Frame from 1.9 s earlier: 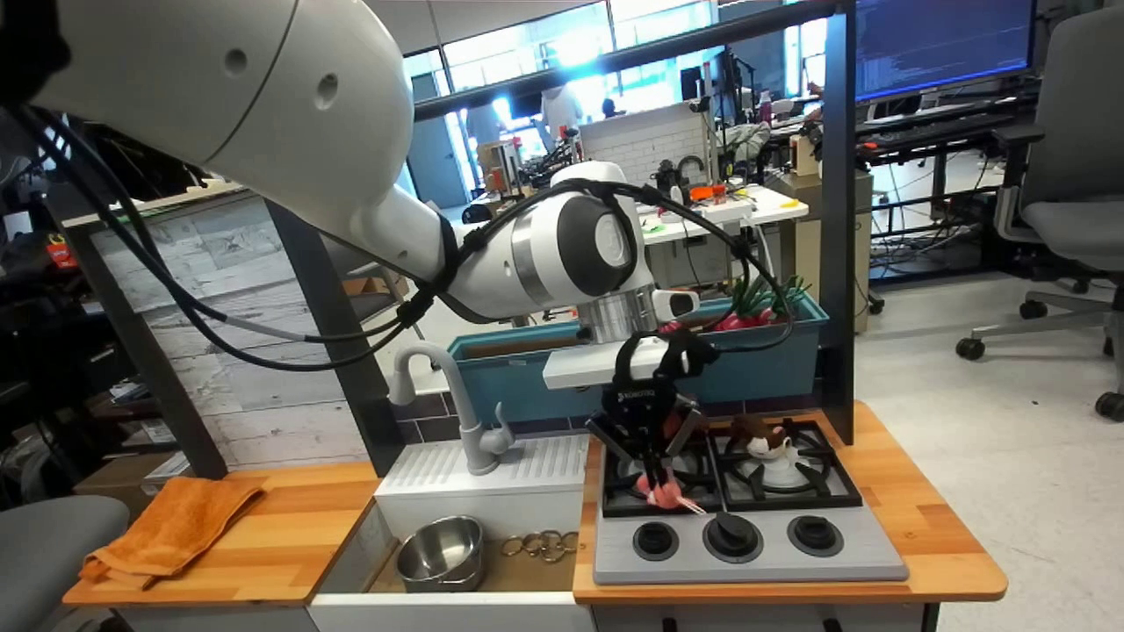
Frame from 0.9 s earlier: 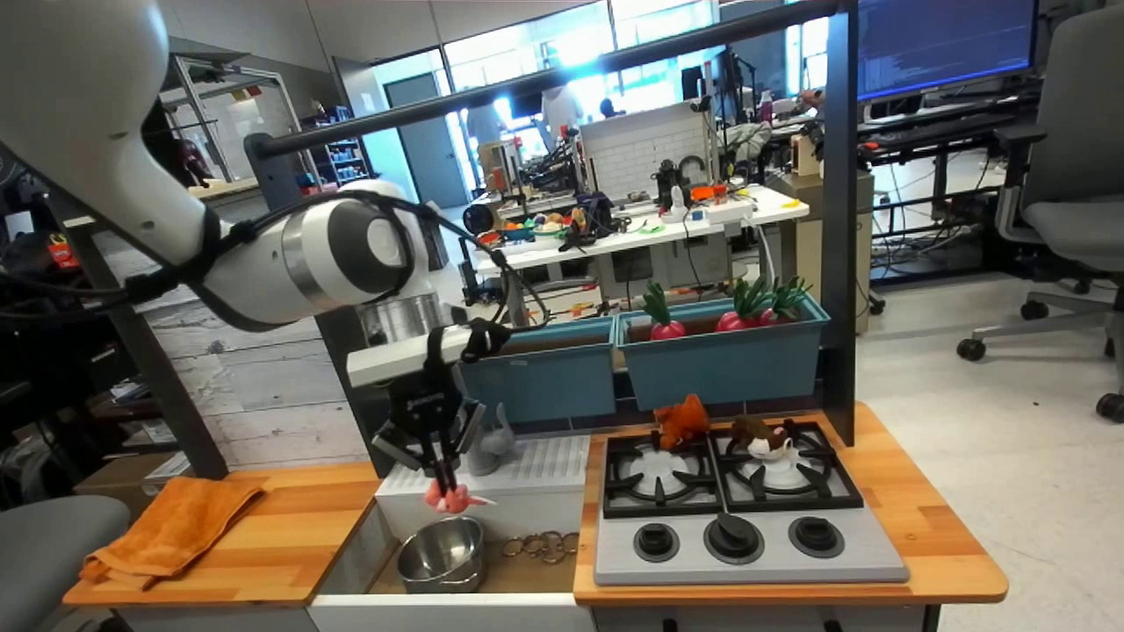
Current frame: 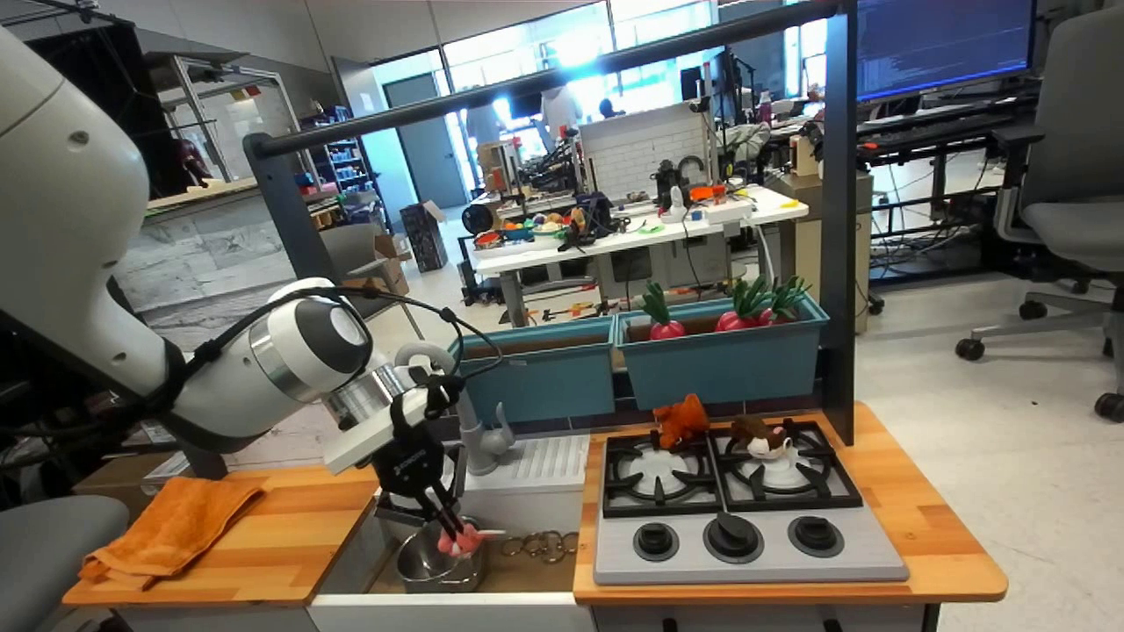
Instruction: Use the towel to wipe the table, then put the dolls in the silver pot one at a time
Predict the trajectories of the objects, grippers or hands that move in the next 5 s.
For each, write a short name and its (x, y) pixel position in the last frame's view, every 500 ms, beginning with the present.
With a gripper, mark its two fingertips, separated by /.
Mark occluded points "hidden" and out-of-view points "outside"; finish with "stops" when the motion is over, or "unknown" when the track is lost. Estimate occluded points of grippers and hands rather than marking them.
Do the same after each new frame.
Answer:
pink plush doll: (460, 541) (452, 519) (443, 529) (448, 553) stops
gripper: (464, 532)/(460, 535) (455, 509)/(451, 512) (448, 505)/(431, 518) (477, 497)/(432, 529) (564, 405)/(495, 452) (691, 338)/(592, 387) (674, 360)/(597, 403) (673, 350)/(599, 373) (683, 349)/(611, 365) (683, 369)/(612, 384) (695, 392)/(626, 402)

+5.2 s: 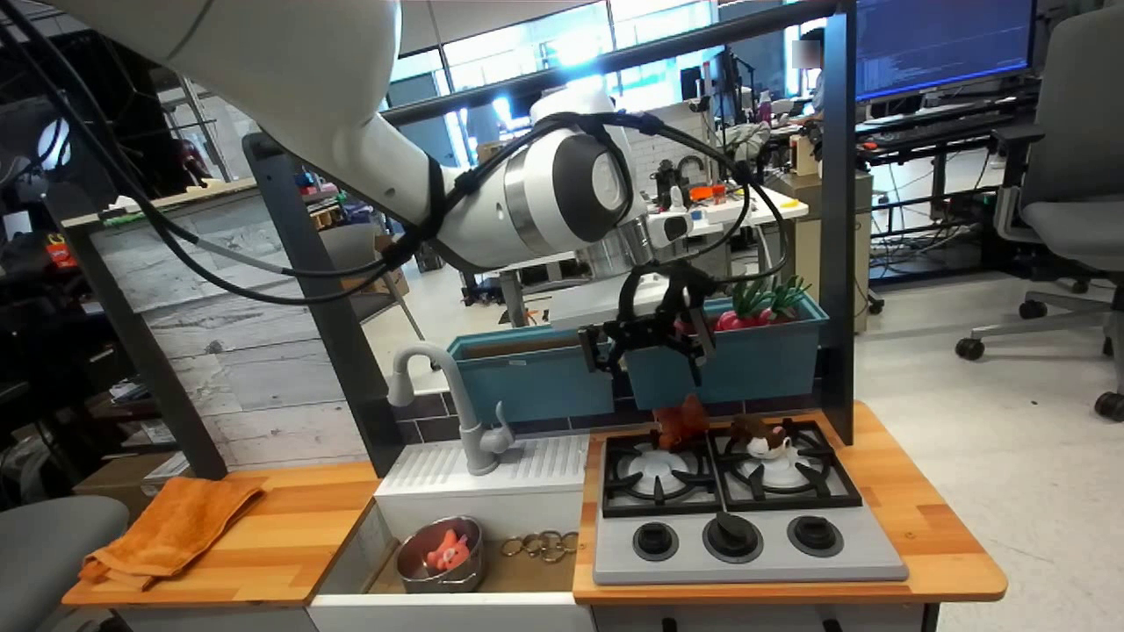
orange plush doll: (680, 421) (680, 421) (681, 421) (687, 420) (682, 421) (634, 424) (568, 447) (531, 487) (484, 548) (442, 556) (419, 546)
gripper: (698, 383)/(630, 393) (696, 389)/(628, 400) (682, 428)/(630, 432) (675, 418)/(659, 419) (675, 413)/(672, 413) (617, 426)/(615, 427) (555, 459)/(553, 459) (523, 499)/(520, 501) (484, 574)/(481, 576) (459, 559)/(457, 561) (415, 512)/(413, 514)

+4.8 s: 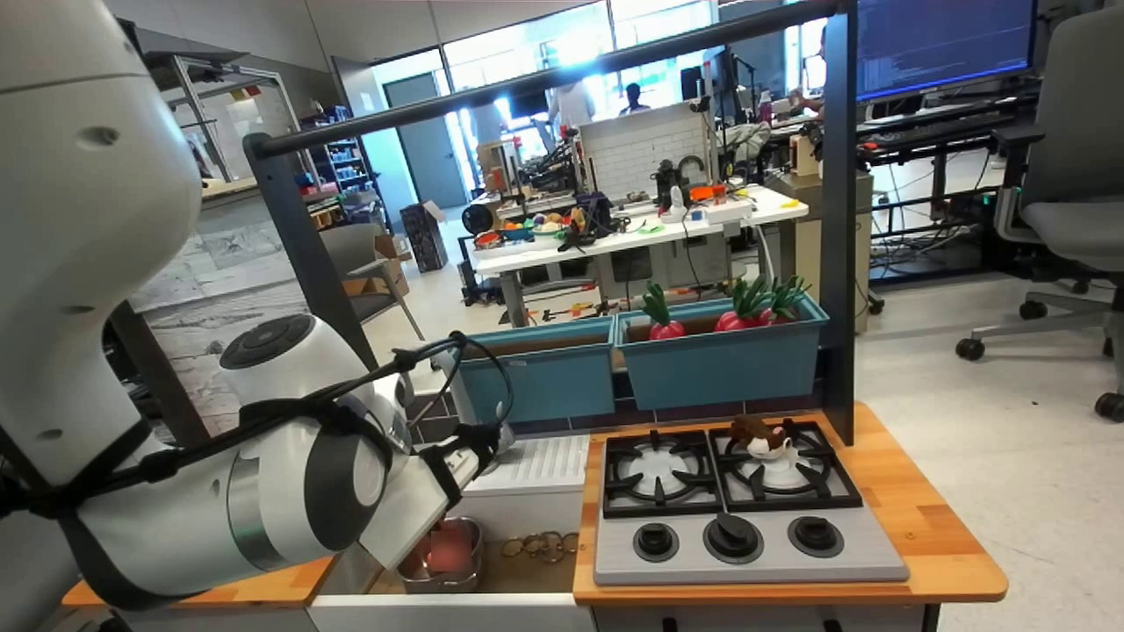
gripper: (432, 527)/(430, 529) (421, 494)/(407, 510) (426, 492)/(410, 512) (515, 431)/(472, 479) (530, 383)/(459, 421) (549, 386)/(476, 423) (690, 395)/(612, 416) (713, 402)/(638, 414) (775, 405)/(698, 419) (795, 431)/(722, 441) (765, 431)/(736, 435)

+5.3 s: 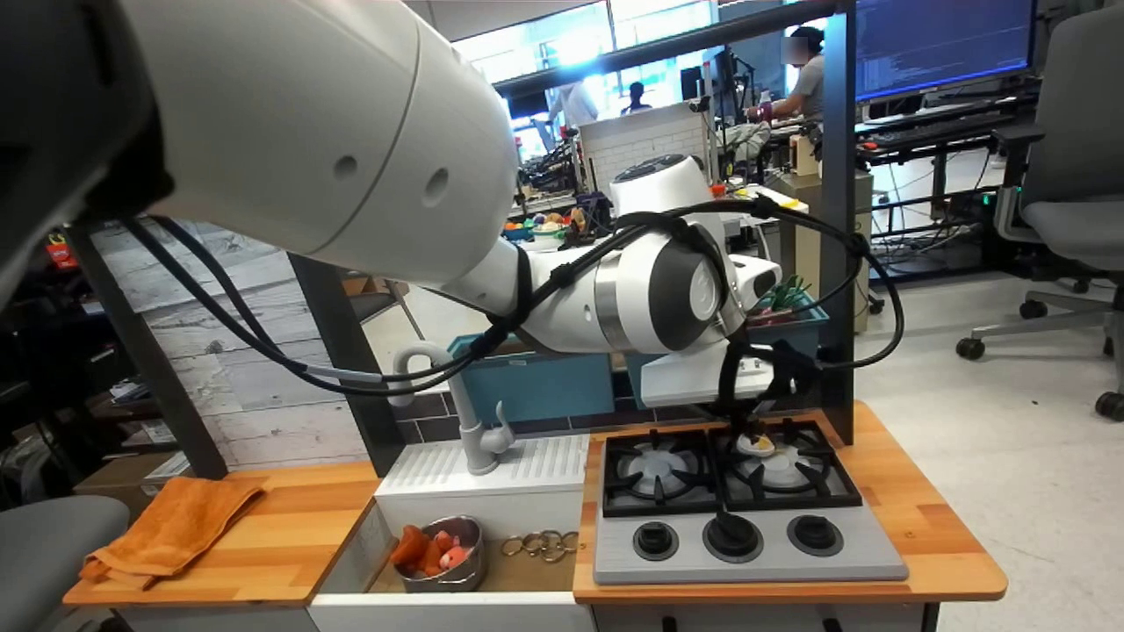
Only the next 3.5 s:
brown and white plush doll: (748, 435) (720, 425) hidden hidden hidden hidden hidden (434, 523)
gripper: (750, 433)/(744, 433) (710, 421)/(708, 422) (638, 415)/(636, 415) (545, 460)/(543, 461) (428, 556)/(426, 557) (314, 565)/(312, 566) (396, 492)/(394, 493) (435, 484)/(411, 493)

